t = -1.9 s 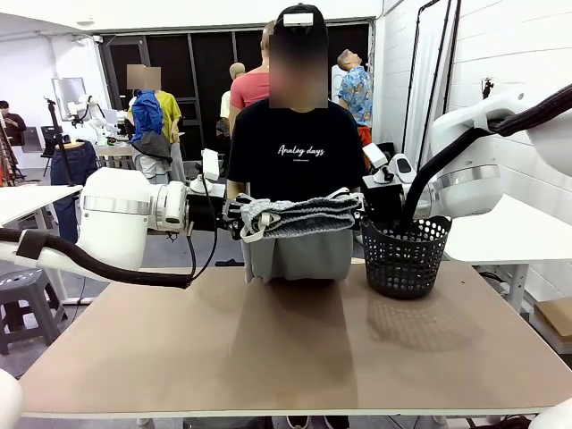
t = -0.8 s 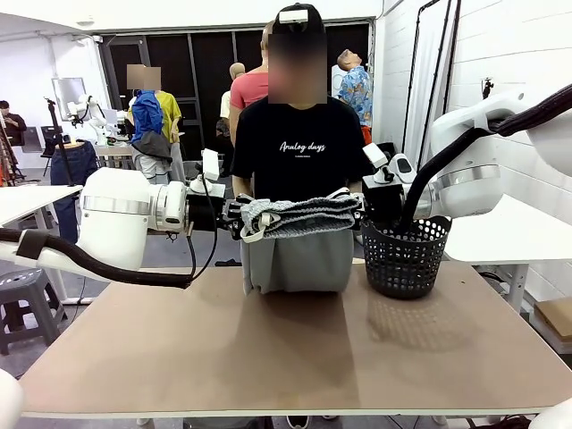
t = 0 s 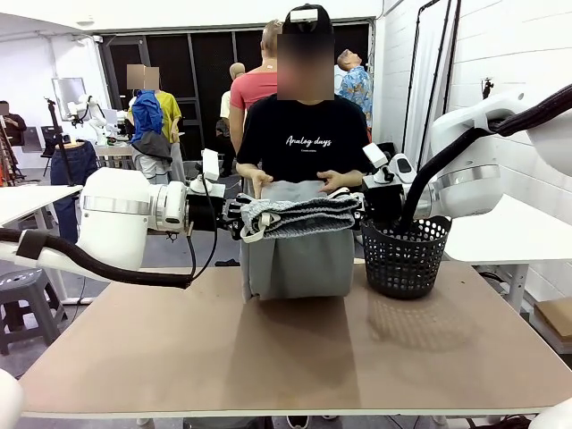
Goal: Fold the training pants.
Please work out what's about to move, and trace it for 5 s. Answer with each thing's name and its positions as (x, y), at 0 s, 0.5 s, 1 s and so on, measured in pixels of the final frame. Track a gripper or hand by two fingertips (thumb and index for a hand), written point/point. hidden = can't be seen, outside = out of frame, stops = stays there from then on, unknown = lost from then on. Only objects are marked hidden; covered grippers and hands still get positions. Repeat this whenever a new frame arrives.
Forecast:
gray training pants: (299, 240) (299, 233) stops
hand on the left: (273, 179)/(258, 198) (270, 167)/(271, 177) (272, 158)/(281, 162) (283, 157)/(292, 161) (282, 165)/(292, 171) (276, 153)/(285, 159) (273, 136)/(283, 145) (285, 128)/(293, 136) (287, 130)/(295, 136) (282, 138)/(291, 142) (280, 137)/(288, 142)
hand on the right: (317, 174)/(319, 190) (327, 167)/(321, 172) (332, 161)/(321, 160) (327, 159)/(317, 162) (328, 167)/(318, 172) (332, 156)/(323, 161) (337, 136)/(328, 143) (322, 132)/(314, 143) (316, 135)/(306, 145) stops

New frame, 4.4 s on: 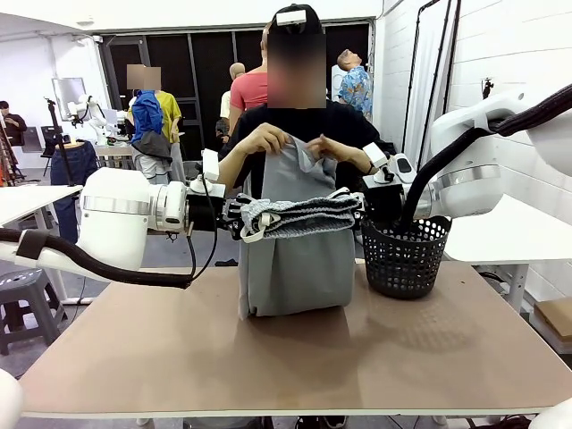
gray training pants: (297, 231) (296, 231) (296, 231) (296, 230) (295, 230) (296, 245) stops
hand on the left: (282, 138)/(291, 142) (280, 137)/(289, 142) (278, 137)/(286, 143) (273, 137)/(281, 144) (259, 137)/(267, 150) (264, 162)/(266, 177) (264, 176)/(264, 190) (270, 165)/(284, 180) (279, 150)/(310, 164) (287, 154)/(312, 170) (293, 161)/(305, 176)
hand on the right: (319, 139)/(307, 147) (319, 138)/(308, 144) (319, 136)/(309, 142) (319, 135)/(311, 142) (319, 138)/(313, 152) (313, 164)/(320, 179) (307, 178)/(330, 215) (307, 171)/(322, 208) (308, 160)/(311, 189) (310, 158)/(311, 183) (337, 134)/(341, 136)

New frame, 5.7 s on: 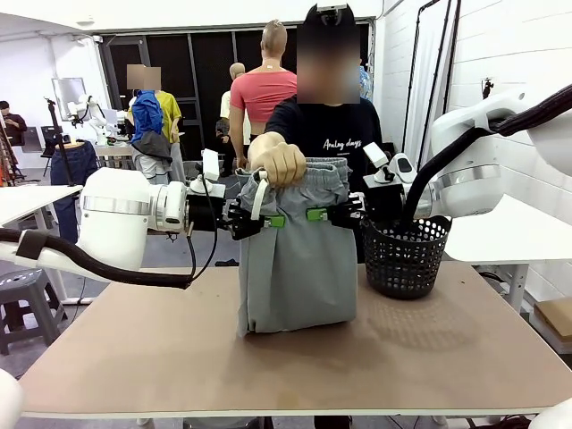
robot's left gripper: (284, 221)/(284, 220) (284, 221)/(284, 220) (284, 221)/(284, 220) (284, 221)/(284, 220) (282, 223)/(282, 218) (275, 227)/(274, 210) (269, 234)/(269, 210) (265, 234)/(263, 210) (259, 232)/(255, 209) (253, 230)/(247, 208) (247, 230)/(240, 209)
robot's right gripper: (306, 213)/(306, 215) (306, 214)/(306, 215) (306, 214)/(306, 215) (306, 214)/(306, 215) (305, 211)/(307, 219) (307, 208)/(312, 226) (309, 206)/(315, 225) (312, 207)/(319, 227) (325, 204)/(331, 223) (330, 208)/(334, 226) (336, 209)/(337, 226)

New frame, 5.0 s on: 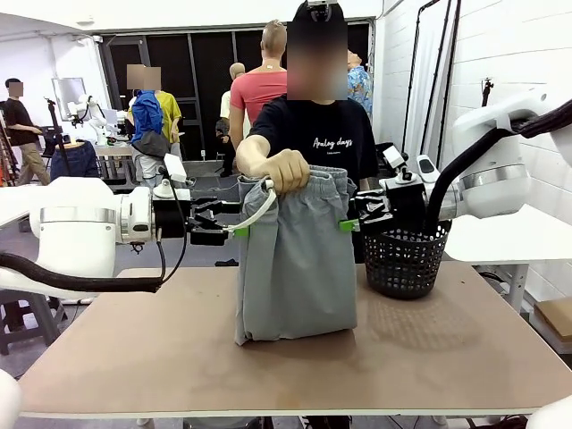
hand on the left: (300, 171)/(306, 184) (306, 172)/(310, 185) (308, 173)/(312, 186) (309, 173)/(313, 187) (309, 173)/(314, 187) (308, 174)/(312, 189) (312, 176)/(316, 190) (312, 177)/(315, 192) (311, 178)/(315, 193) stops
robot's left gripper: (247, 230)/(240, 209) (249, 235)/(244, 213) (248, 237)/(242, 215) (254, 238)/(250, 214) (262, 232)/(258, 208) (257, 229)/(252, 206) (240, 228)/(233, 205) (247, 228)/(240, 206) (259, 229)/(252, 205) (268, 238)/(264, 213) (273, 241)/(274, 217)
robot's right gripper: (336, 209)/(337, 226) (341, 211)/(342, 228) (335, 212)/(338, 229) (327, 212)/(333, 229) (321, 213)/(329, 230) (315, 216)/(323, 233) (314, 216)/(323, 233) (313, 216)/(322, 233) (313, 216)/(321, 233) (312, 217)/(321, 234) (308, 218)/(317, 235)

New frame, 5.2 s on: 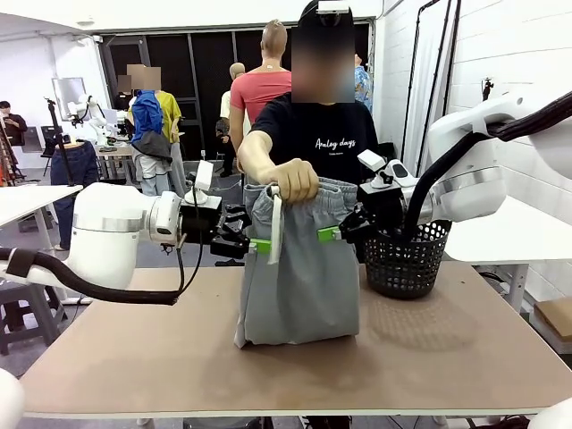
hand on the left: (310, 181)/(313, 197) (305, 181)/(308, 197) (301, 182)/(304, 198) (312, 178)/(305, 196) (325, 173)/(308, 193) (326, 169)/(309, 186) (330, 155)/(315, 167) (333, 150)/(326, 160) (329, 178)/(331, 192) outside outside
robot's left gripper: (271, 247)/(275, 222) (268, 237)/(272, 215) (278, 243)/(280, 221) (286, 230)/(284, 210) (292, 232)/(292, 220) (290, 225)/(290, 223) stops
robot's right gripper: (307, 218)/(316, 235) (304, 217)/(313, 235) (297, 208)/(304, 228) (291, 214)/(297, 234) (295, 214)/(297, 224) (294, 218)/(295, 221) stops

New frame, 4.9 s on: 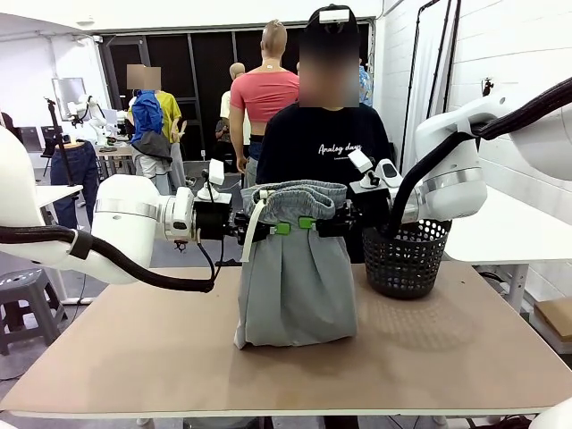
gray training pants: (296, 265) (296, 265) (296, 265) (296, 265) (296, 265) (293, 259) (290, 253) (290, 252) (288, 248) (285, 232) (282, 223)
black perforated basket: (405, 254) (405, 254) (405, 254) (405, 254) (402, 247) (425, 213) (445, 192) (454, 195) (458, 200) stops
hand on the left: outside outside outside outside (365, 230)/(375, 246) (396, 207)/(410, 217) (427, 187)/(442, 193) (445, 182)/(457, 190) (437, 198)/(446, 207) (395, 238)/(398, 250) (374, 263)/(376, 275)
robot's left gripper: (290, 228)/(290, 226) (290, 228)/(290, 226) (290, 228)/(290, 226) (290, 228)/(290, 226) (290, 228)/(290, 226) (287, 221)/(287, 219) (283, 202)/(283, 200) (283, 205)/(283, 203) (280, 199)/(280, 197) (280, 169)/(279, 167) (278, 164)/(278, 162)
robot's right gripper: (294, 221)/(295, 224) (294, 221)/(295, 224) (294, 221)/(295, 224) (294, 221)/(295, 224) (294, 221)/(295, 224) (292, 216)/(292, 219) (286, 199)/(286, 201) (287, 201)/(288, 203) (284, 195)/(284, 197) (281, 167)/(282, 169) (279, 164)/(279, 165)

